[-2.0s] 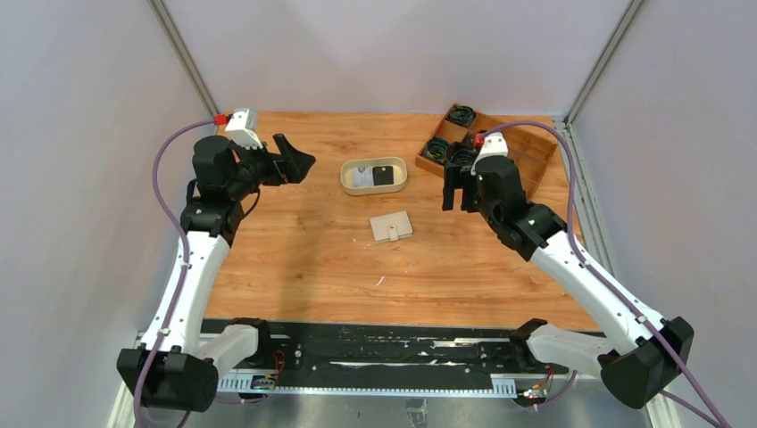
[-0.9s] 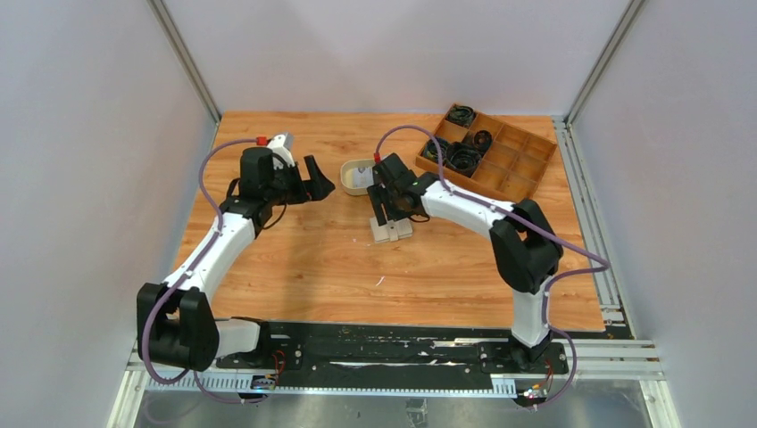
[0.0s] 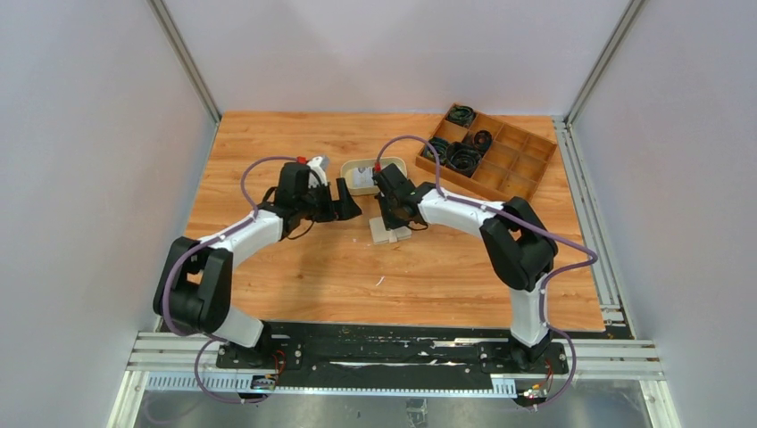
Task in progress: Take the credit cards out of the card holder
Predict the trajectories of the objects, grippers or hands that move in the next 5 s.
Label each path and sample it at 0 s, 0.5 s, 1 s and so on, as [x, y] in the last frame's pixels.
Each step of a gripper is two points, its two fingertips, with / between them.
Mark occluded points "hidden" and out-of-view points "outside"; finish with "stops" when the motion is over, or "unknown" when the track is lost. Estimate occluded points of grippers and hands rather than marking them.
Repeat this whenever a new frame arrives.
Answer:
beige card holder: [392, 227] [383, 225] [384, 220] [397, 232] [408, 243] [416, 247] [420, 249] [421, 249] stops
robot's left gripper: [337, 213]/[361, 210] [351, 222]/[374, 220] [359, 221]/[382, 221] [362, 225]/[384, 225] [370, 229]/[392, 229] [381, 238]/[397, 235] [390, 248]/[397, 244] [396, 246]/[396, 246] stops
robot's right gripper: [389, 225]/[389, 225] [376, 212]/[376, 212] [385, 203]/[385, 203] [415, 224]/[415, 224] [447, 235]/[447, 235] [454, 240]/[454, 240] [455, 239]/[455, 239] [454, 239]/[454, 239] [426, 215]/[445, 211] [394, 233]/[413, 229] [400, 242]/[420, 237]

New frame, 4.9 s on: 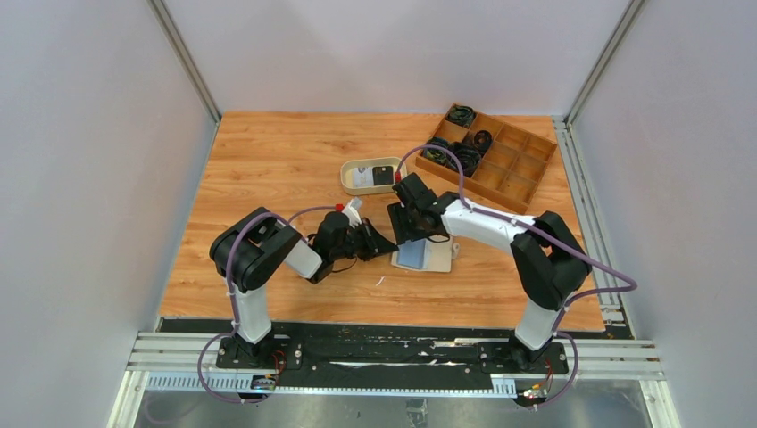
beige card holder: [422, 254] [419, 256] [415, 257] [409, 255] [402, 253] [399, 252] [397, 250] [396, 250] [398, 255] stops
black credit card: hidden [402, 253] [400, 253] [401, 252] [398, 250] [393, 250] [387, 249] [385, 249] [392, 254] stops
robot's left gripper: [398, 247]/[398, 247] [394, 250]/[394, 250] [390, 249]/[390, 249] [384, 248]/[384, 248] [375, 247]/[375, 247] stops
robot's right gripper: [399, 239]/[419, 234] [401, 243]/[422, 237] [418, 246]/[441, 239] [428, 240]/[453, 233] [399, 248]/[416, 249] [390, 246]/[404, 249] [391, 248]/[393, 250] [391, 249]/[391, 249] [400, 254]/[400, 254] stops

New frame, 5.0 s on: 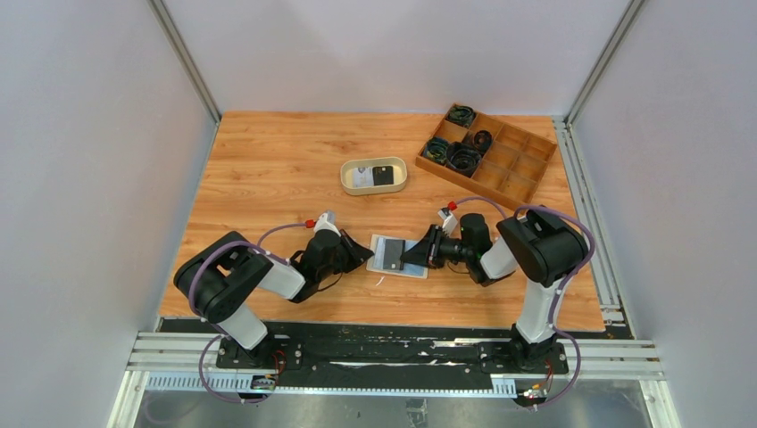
black credit card: [394, 255] [393, 254] [387, 252] [385, 251] [385, 251] [389, 248] [399, 249] [406, 241] [391, 177] [383, 160] [383, 167]
robot's right gripper: [401, 256]/[404, 258] [399, 253]/[402, 256] [389, 247]/[393, 250] [387, 240]/[391, 243] [377, 253]/[381, 256] [380, 246]/[384, 249] [394, 251]/[395, 251] [408, 262]/[408, 262] [387, 170]/[387, 170] [381, 165]/[381, 165] [383, 173]/[383, 173]

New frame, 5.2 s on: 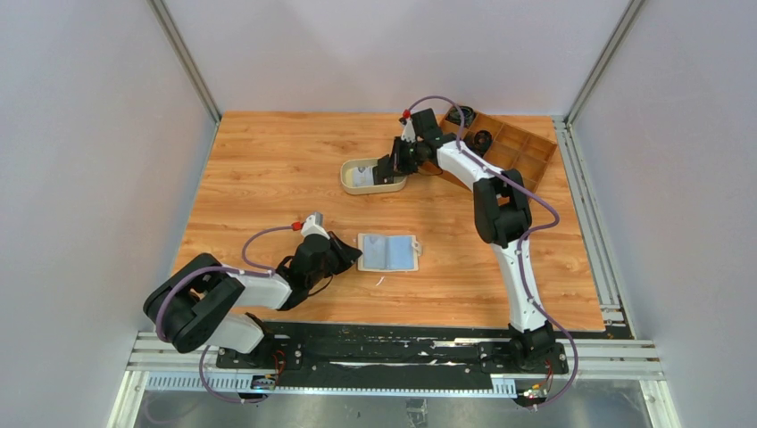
beige card holder: [388, 253] [387, 253] [386, 253] [385, 253] [384, 253] [383, 253] [382, 253] [381, 253] [381, 257] [380, 260] [379, 266]
robot's right gripper: [384, 175]/[384, 175] [383, 175]/[393, 177] [392, 144]/[403, 143] [364, 239]/[383, 232] [364, 255]/[386, 248] [363, 259]/[385, 253] [355, 247]/[378, 241] [356, 248]/[378, 242] [365, 249]/[387, 243] [367, 248]/[390, 241] [388, 235]/[413, 226]

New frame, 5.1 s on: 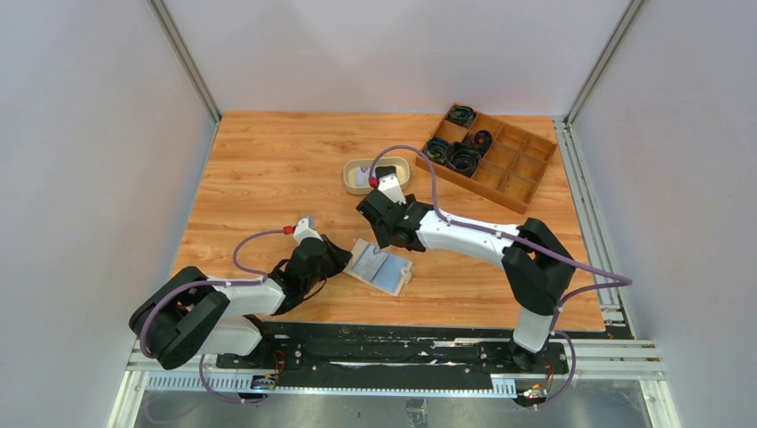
beige card holder: [378, 267] [371, 268] [369, 263] [365, 260] [361, 260] [360, 260] [360, 260] [359, 260] [362, 258] [368, 256] [375, 252]
robot's left gripper: [350, 252]/[350, 252] [344, 253]/[344, 253] [339, 254]/[339, 254] [335, 250]/[335, 250] [330, 251]/[330, 251] [329, 251]/[329, 251] [329, 251]/[329, 251] [325, 251]/[325, 251] [322, 253]/[322, 253] [334, 259]/[342, 254] [344, 256]/[356, 247]
robot's right gripper: [389, 235]/[414, 226] [372, 259]/[391, 258] [360, 233]/[378, 233] [336, 224]/[358, 222] [344, 249]/[366, 245] [339, 252]/[361, 248] [335, 251]/[364, 245] [336, 253]/[365, 247] [346, 258]/[375, 250] [350, 256]/[376, 249] [356, 245]/[378, 237]

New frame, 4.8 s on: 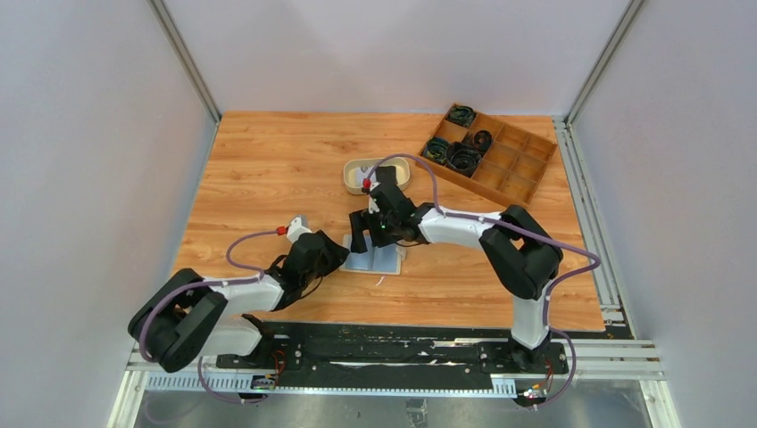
robot's left gripper: [341, 255]/[349, 250] [347, 256]/[359, 245] [359, 259]/[362, 250] stops

